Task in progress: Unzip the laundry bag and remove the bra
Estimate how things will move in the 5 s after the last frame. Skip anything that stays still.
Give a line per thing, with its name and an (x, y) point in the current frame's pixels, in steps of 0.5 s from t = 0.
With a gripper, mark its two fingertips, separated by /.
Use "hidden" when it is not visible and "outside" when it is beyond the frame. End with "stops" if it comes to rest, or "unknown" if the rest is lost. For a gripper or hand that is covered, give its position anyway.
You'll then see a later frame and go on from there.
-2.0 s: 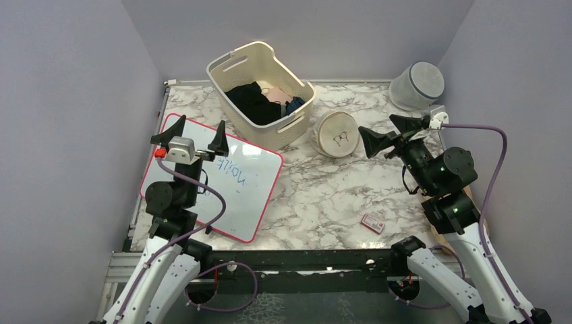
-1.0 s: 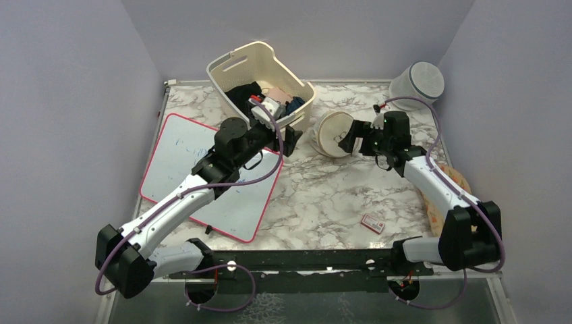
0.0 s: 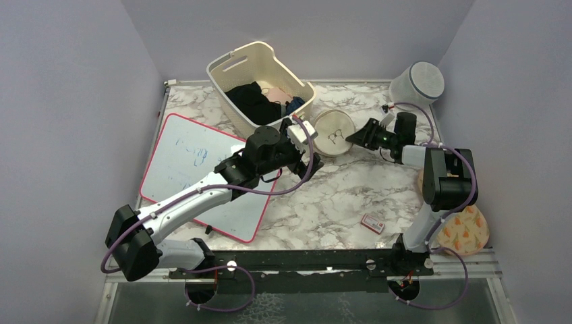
round white mesh laundry bag: (333, 133) (332, 138) (332, 139) (332, 139) (331, 137) (331, 139) (330, 164) (322, 171) stops
robot's left gripper: (305, 140)/(324, 164) (314, 150)/(331, 176) (311, 149)/(328, 175) (313, 151)/(332, 176) (320, 155)/(337, 181) (312, 162)/(323, 191) (320, 175)/(324, 205) (320, 182)/(320, 200) (319, 182)/(319, 184) (321, 167)/(322, 169) (321, 157)/(322, 159)
robot's right gripper: (346, 139)/(350, 141) (347, 156)/(348, 157) (344, 156)/(352, 161) (341, 148)/(345, 155) (341, 145)/(344, 149) (344, 153)/(345, 153) (344, 175)/(345, 175) (336, 180)/(336, 180) (335, 176)/(336, 176) (343, 157)/(353, 155) (332, 162)/(340, 155)

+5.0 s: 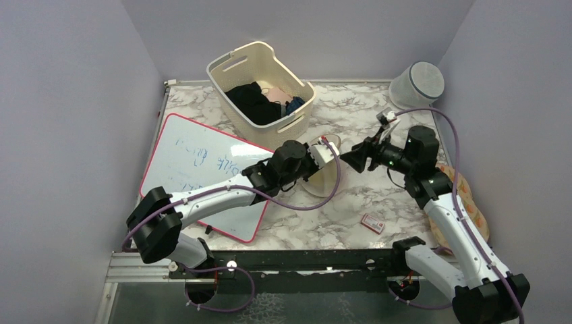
robot's left gripper: (321, 158)/(322, 160) (322, 161)/(323, 162) (324, 164)/(325, 166) (325, 164)/(326, 165) (325, 164)/(326, 166) (325, 165)/(326, 167) (325, 165)/(326, 166) (325, 164)/(326, 166) (324, 160)/(330, 173) (325, 164)/(327, 169) (324, 164)/(325, 167)
robot's right gripper: (341, 155)/(351, 148) (327, 166)/(332, 161) (328, 164)/(335, 159) (332, 160)/(337, 157) (334, 159)/(339, 157) (332, 161)/(336, 158) (338, 157)/(340, 156) (344, 155)/(345, 154) (333, 160)/(334, 159) (331, 162)/(332, 161) (335, 158)/(336, 158)

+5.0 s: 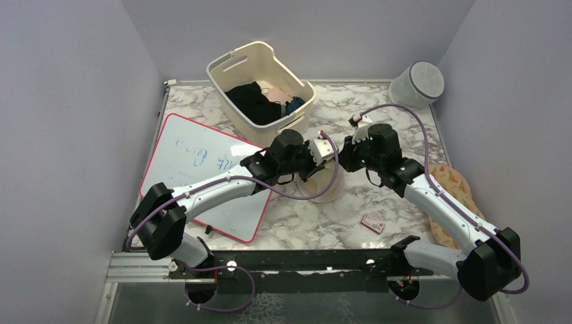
robot's left gripper: (324, 164)/(325, 167) (325, 163)/(326, 167) (323, 158)/(331, 177) (321, 153)/(328, 169) (322, 160)/(327, 170) (322, 162)/(323, 164) (323, 160)/(324, 162) (316, 156)/(322, 166) (319, 160)/(321, 165) stops
robot's right gripper: (336, 157)/(338, 157) (344, 151)/(345, 151) (329, 161)/(330, 160) (330, 161)/(332, 161) (331, 160)/(332, 159) (335, 157)/(336, 156) (343, 151)/(345, 150) (337, 158)/(338, 157) (326, 169)/(327, 168) (330, 163)/(331, 163) (339, 158)/(340, 157)

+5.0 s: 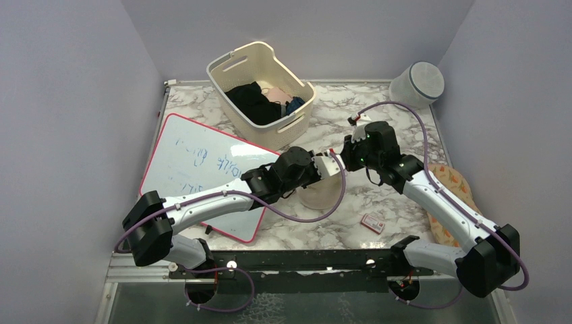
yellow bra with black straps: hidden (319, 180) (319, 181) (316, 183) (321, 183) (322, 184) (322, 186) (320, 187) (324, 188) stops
robot's right gripper: (338, 158)/(340, 157) (340, 156)/(341, 156) (336, 159)/(337, 158) (330, 165)/(331, 164) (335, 161)/(336, 161) (336, 159)/(337, 158) (332, 163)/(333, 163) (330, 166)/(331, 165) (335, 157)/(336, 157) (335, 154)/(336, 153) (332, 163)/(332, 163)

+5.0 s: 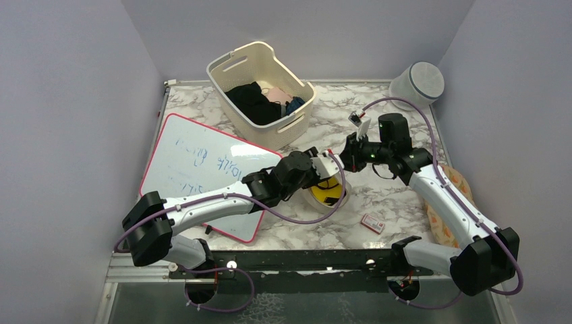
round white mesh laundry bag: (326, 185) (328, 185) (329, 185) (330, 185) (330, 185) (330, 185) (334, 180) (337, 173) (333, 180) stops
robot's left gripper: (312, 158)/(318, 168) (315, 161)/(316, 162) (316, 160)/(317, 162) (316, 159)/(317, 161) (316, 159)/(317, 161) (317, 160)/(318, 162) (312, 150)/(321, 166) (305, 142)/(321, 164) (308, 148)/(322, 172) (323, 158)/(335, 182) (333, 168)/(345, 184)
robot's right gripper: (332, 164)/(333, 163) (334, 162)/(335, 162) (331, 157)/(332, 156) (333, 153)/(347, 142) (325, 171)/(332, 152) (318, 166)/(321, 152) (327, 156)/(328, 155) (342, 150)/(345, 151) (344, 150)/(365, 152) (346, 174)/(366, 178) (345, 192)/(358, 195)

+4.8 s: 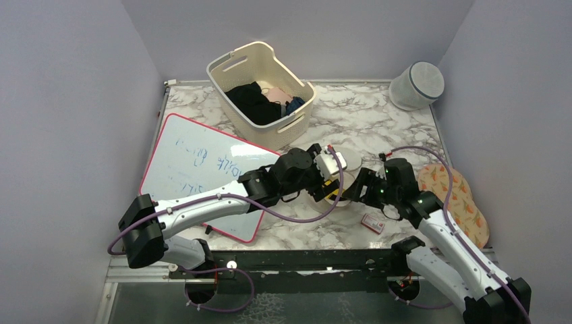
yellow bra with black straps: (333, 189) hidden hidden hidden (333, 189) (336, 191) (339, 188) (344, 173) (361, 158) (368, 113) (331, 79)
robot's left gripper: (325, 163)/(336, 184) (345, 184)/(358, 196) (332, 192)/(345, 202) (321, 196)/(334, 207) (327, 200)/(329, 201) (336, 199)/(337, 201) (328, 193)/(329, 195) (352, 155)/(354, 156) (378, 120)/(381, 122) (383, 65)/(386, 68) outside
robot's right gripper: (344, 194)/(359, 198) (342, 201)/(350, 202) (343, 208)/(346, 208) (342, 212)/(345, 213) (341, 213)/(343, 214) (343, 210)/(346, 211) stops

